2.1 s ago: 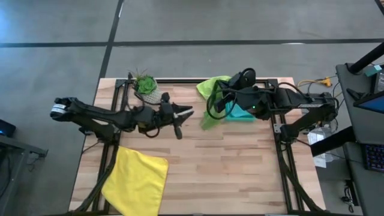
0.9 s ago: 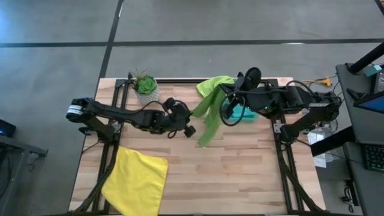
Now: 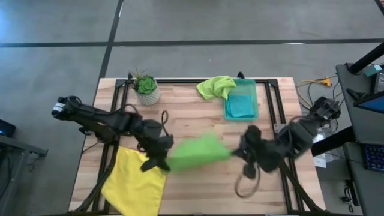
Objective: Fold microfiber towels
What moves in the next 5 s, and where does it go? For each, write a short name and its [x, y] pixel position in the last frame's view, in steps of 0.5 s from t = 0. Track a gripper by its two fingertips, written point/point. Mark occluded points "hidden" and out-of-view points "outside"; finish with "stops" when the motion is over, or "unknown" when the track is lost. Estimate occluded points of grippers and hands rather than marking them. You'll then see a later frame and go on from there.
green microfiber towel: [199, 152] [206, 186] [203, 180] [200, 181] [197, 182] [204, 174] [202, 178] [200, 182] [198, 185] [197, 181] [194, 185]
robot's left gripper: [170, 173]/[170, 173] [177, 172]/[177, 172] [184, 162]/[184, 162] [166, 185]/[166, 185] [166, 185]/[166, 185] [179, 146]/[179, 146] [177, 132]/[177, 132] [159, 167]/[159, 167] [166, 172]/[166, 172] [178, 159]/[178, 159] [147, 180]/[147, 180]
robot's right gripper: [232, 154]/[232, 154] [240, 162]/[240, 162] [237, 154]/[237, 154] [239, 167]/[239, 167] [242, 176]/[242, 176] [237, 152]/[237, 152] [233, 138]/[233, 138] [235, 168]/[235, 168] [231, 169]/[231, 169] [232, 157]/[232, 157] [242, 186]/[242, 186]

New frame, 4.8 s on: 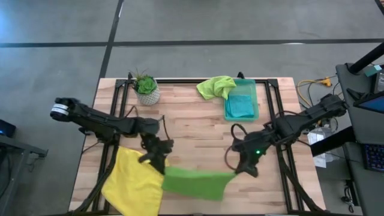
green microfiber towel: [197, 182] [191, 188] [195, 177] [199, 165] [200, 163] [198, 158] [200, 155] [202, 153] stops
robot's left gripper: [164, 176]/[164, 176] [147, 181]/[147, 181] [182, 152]/[182, 152] [178, 134]/[178, 134] [177, 135]/[177, 135] [177, 128]/[177, 128] [176, 125]/[178, 127] [174, 121]/[180, 127] [178, 142]/[180, 147] [190, 155]/[190, 156] [200, 161]/[200, 161]
robot's right gripper: [236, 173]/[236, 173] [248, 192]/[248, 192] [232, 153]/[232, 153] [232, 142]/[232, 142] [229, 134]/[229, 134] [227, 128]/[227, 128] [227, 121]/[229, 120] [228, 118]/[233, 114] [227, 159]/[229, 153] [238, 177]/[239, 175] [232, 180]/[232, 180]

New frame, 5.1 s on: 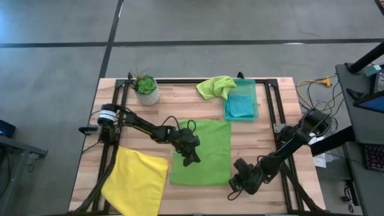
green microfiber towel: [202, 153] [201, 154] [201, 154] [200, 154] [200, 154] [200, 154] [200, 154] [201, 154] [201, 156] [202, 162] [203, 170]
robot's left gripper: [200, 162]/[200, 162] [200, 162]/[200, 162] [200, 160]/[200, 160] [184, 165]/[184, 165] [164, 174]/[164, 174] [169, 179]/[169, 180] [171, 177]/[169, 184] [172, 179]/[171, 185] [170, 184]/[170, 184] [168, 189]/[168, 189] [172, 188]/[172, 188]
robot's right gripper: [231, 180]/[231, 180] [227, 188]/[227, 188] [224, 189]/[224, 189] [223, 188]/[223, 188] [223, 188]/[223, 187] [223, 186]/[223, 179] [222, 183]/[221, 177] [224, 187]/[223, 181] [225, 190]/[223, 184] [229, 193]/[229, 193] [233, 199]/[233, 199]

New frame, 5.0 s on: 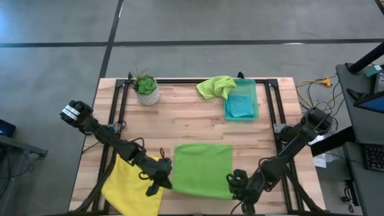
green microfiber towel: [203, 170] [203, 166] [204, 163] [203, 164] [202, 169] [206, 173] [207, 174] [207, 172] [208, 171] [208, 169] [209, 166]
robot's left gripper: [172, 188]/[172, 188] [176, 169]/[176, 169] [178, 156]/[178, 156] [175, 162]/[175, 162] [164, 190]/[164, 190] [171, 192]/[171, 192] [176, 186]/[176, 186] [180, 175]/[180, 175] [180, 171]/[180, 171] [179, 164]/[179, 164] [179, 152]/[181, 157]
robot's right gripper: [233, 199]/[233, 199] [231, 177]/[231, 177] [234, 162]/[234, 161] [233, 163]/[233, 163] [239, 197]/[239, 197] [240, 189]/[240, 189] [238, 181]/[238, 181] [236, 173]/[236, 173] [235, 168]/[235, 168] [234, 162]/[234, 162] [235, 159]/[236, 156]

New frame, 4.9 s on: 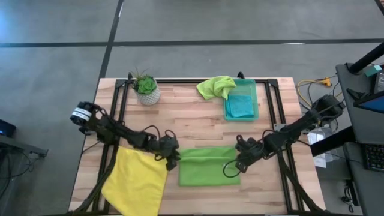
robot's left gripper: [179, 154]/[181, 158] [180, 150]/[182, 156] [180, 150]/[182, 156] [180, 150]/[183, 156] [181, 151]/[183, 157] [181, 152]/[182, 159] [181, 152]/[183, 158] [184, 160]/[184, 161] [190, 161]/[190, 161] [187, 152]/[187, 152] [187, 148]/[187, 148]
robot's right gripper: [236, 159]/[237, 157] [233, 170]/[233, 165] [233, 167]/[233, 164] [230, 160]/[230, 160] [229, 152]/[229, 152] [230, 144]/[230, 144] [230, 142]/[230, 142] [229, 139]/[229, 139] [230, 139]/[230, 139] stops

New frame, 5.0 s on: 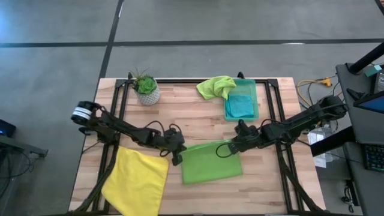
green microfiber towel: [211, 162] [211, 162] [211, 162] [211, 161] [208, 160] [206, 160] [206, 160] [206, 160] [206, 159] [203, 152] [201, 146]
robot's left gripper: [187, 148]/[187, 148] [188, 158]/[188, 158] [187, 150]/[187, 150] [186, 151]/[186, 151] [182, 161]/[182, 161] [180, 162]/[180, 162] [190, 157]/[190, 157] [209, 145]/[209, 145] [208, 136]/[208, 136] [199, 125]/[199, 125] [196, 123]/[196, 123]
robot's right gripper: [232, 139]/[233, 139] [224, 137]/[227, 135] [219, 144]/[221, 142] [228, 170]/[229, 168] [228, 160]/[228, 160] [234, 151]/[234, 151] [224, 159]/[224, 159] [218, 171]/[218, 171] [215, 176]/[215, 176] [216, 176]/[216, 176] [213, 170]/[213, 170]

